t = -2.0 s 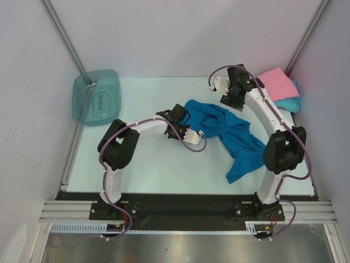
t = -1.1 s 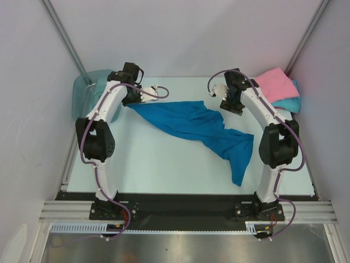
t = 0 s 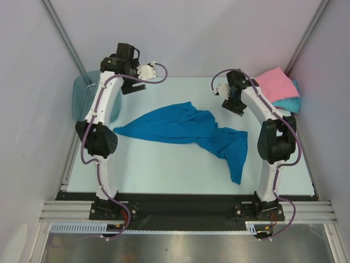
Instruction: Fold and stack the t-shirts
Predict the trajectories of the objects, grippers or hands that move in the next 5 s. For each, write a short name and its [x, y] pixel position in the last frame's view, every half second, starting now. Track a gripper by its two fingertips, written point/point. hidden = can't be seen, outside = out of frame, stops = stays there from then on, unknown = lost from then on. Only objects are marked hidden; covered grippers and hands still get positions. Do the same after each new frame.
blue t-shirt: [194, 131] [194, 131] [194, 131] [194, 131] [188, 131] [175, 129] [160, 126] stops
robot's left gripper: [124, 75]/[129, 91] [179, 107]/[181, 121] [179, 102]/[183, 116] [176, 109]/[179, 122] [178, 116]/[178, 116] [150, 117]/[150, 117] [140, 104]/[143, 109] [144, 98]/[148, 103] [132, 88]/[140, 94] [97, 72]/[114, 80] [98, 75]/[114, 83]
robot's right gripper: [243, 113]/[249, 102] [245, 112]/[251, 101] [245, 111]/[251, 100] [241, 111]/[247, 99] [238, 112]/[244, 100] [237, 111]/[243, 100] [231, 108]/[240, 97] [219, 109]/[229, 104] [197, 106]/[205, 98] [183, 110]/[192, 101] [175, 118]/[182, 109]

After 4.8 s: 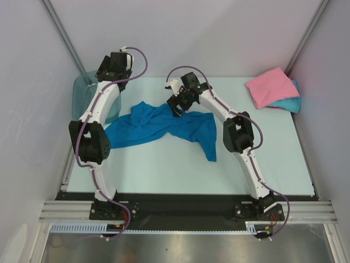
blue t-shirt: [160, 126] [166, 125] [172, 124] [175, 128] [175, 130] stops
robot's left gripper: [99, 76]/[114, 84] [98, 76]/[114, 84] [98, 75]/[114, 83] [100, 69]/[115, 76] [102, 67]/[118, 75] [107, 68]/[122, 76] [110, 69]/[125, 78] stops
robot's right gripper: [174, 116]/[182, 107] [181, 119]/[183, 117] [193, 114]/[193, 114] [210, 136]/[210, 136] [218, 147]/[218, 139] [202, 119]/[207, 108] [189, 123]/[191, 116] [189, 122]/[192, 113] [189, 123]/[192, 112] [192, 129]/[194, 119] [194, 124]/[194, 124]

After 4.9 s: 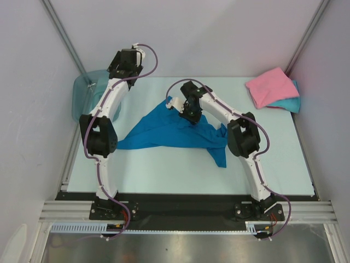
robot's left gripper: [112, 69]/[126, 78] [112, 71]/[127, 79] [115, 68]/[129, 76] [118, 67]/[132, 75] [119, 66]/[133, 75] [120, 70]/[133, 79] [120, 70]/[134, 79] [122, 76]/[135, 84] stops
robot's right gripper: [193, 125]/[193, 124] [196, 120]/[196, 120] [211, 146]/[211, 146] [209, 145]/[208, 135] [195, 128]/[195, 119] [188, 134]/[189, 125] [187, 135]/[187, 126] [192, 136]/[192, 129] [193, 138]/[193, 131] [190, 139]/[191, 133] [194, 138]/[194, 135]

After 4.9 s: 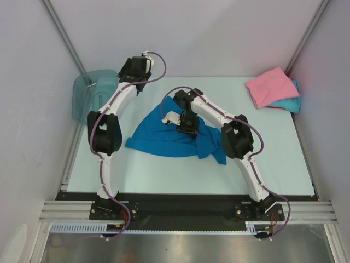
blue t-shirt: [178, 134] [178, 134] [185, 128] [189, 125] stops
robot's left gripper: [122, 75]/[135, 83] [122, 75]/[135, 83] [122, 75]/[135, 84] [125, 75]/[138, 84] [142, 111]/[146, 123] [138, 128]/[140, 139] [137, 136]/[140, 146] [138, 139]/[140, 146] [136, 138]/[138, 145] stops
robot's right gripper: [194, 139]/[194, 135] [194, 135]/[194, 135] [209, 100]/[209, 100] [238, 92]/[238, 92] [241, 95]/[241, 95] [240, 95]/[240, 95] [238, 95]/[238, 95] [237, 94]/[237, 94] [236, 93]/[236, 93] stops

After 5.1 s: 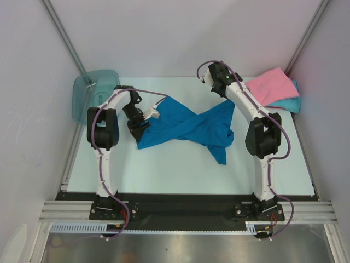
blue t-shirt: [189, 126] [189, 126] [189, 126] [189, 126] [189, 126] [189, 126] [189, 125] [191, 116] [191, 103] [185, 110] [182, 113]
robot's left gripper: [138, 136]/[140, 142] [141, 127]/[143, 133] [140, 132]/[142, 138] [138, 134]/[140, 140] [137, 137]/[139, 142] [137, 142]/[137, 142] [138, 127]/[138, 127] [134, 82]/[134, 82] [131, 67]/[131, 67] [126, 66]/[126, 66] [121, 63]/[121, 63]
robot's right gripper: [233, 93]/[233, 93] [232, 94]/[232, 94] [231, 93]/[231, 93] [231, 94]/[231, 94] [231, 94]/[231, 94] [230, 94]/[230, 94] [230, 93]/[230, 93] [236, 84]/[236, 84] [257, 65]/[257, 65] [223, 105]/[223, 105] [214, 113]/[215, 112]

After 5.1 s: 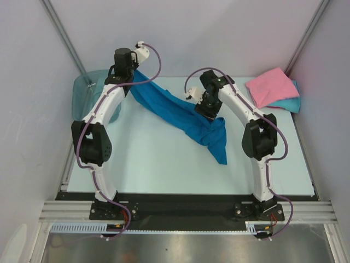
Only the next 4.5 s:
blue t-shirt: [182, 113] [183, 115] [184, 116] [184, 116] [184, 117] [184, 118] [184, 117] [184, 117] [186, 116] [188, 107]
robot's left gripper: [122, 63]/[122, 63] [123, 62]/[123, 62] [125, 68]/[125, 68] [126, 67]/[126, 67] [126, 70]/[126, 70] [130, 72]/[130, 72] [130, 71]/[130, 71] [129, 68]/[129, 68] [130, 68]/[130, 68] [122, 63]/[122, 63]
robot's right gripper: [210, 121]/[214, 113] [219, 115]/[221, 104] [216, 83]/[220, 74] [210, 108]/[209, 98] [212, 123]/[208, 113] [207, 138]/[204, 130] [206, 134]/[203, 127] [207, 129]/[206, 129] [202, 112]/[202, 112] [231, 69]/[231, 69]

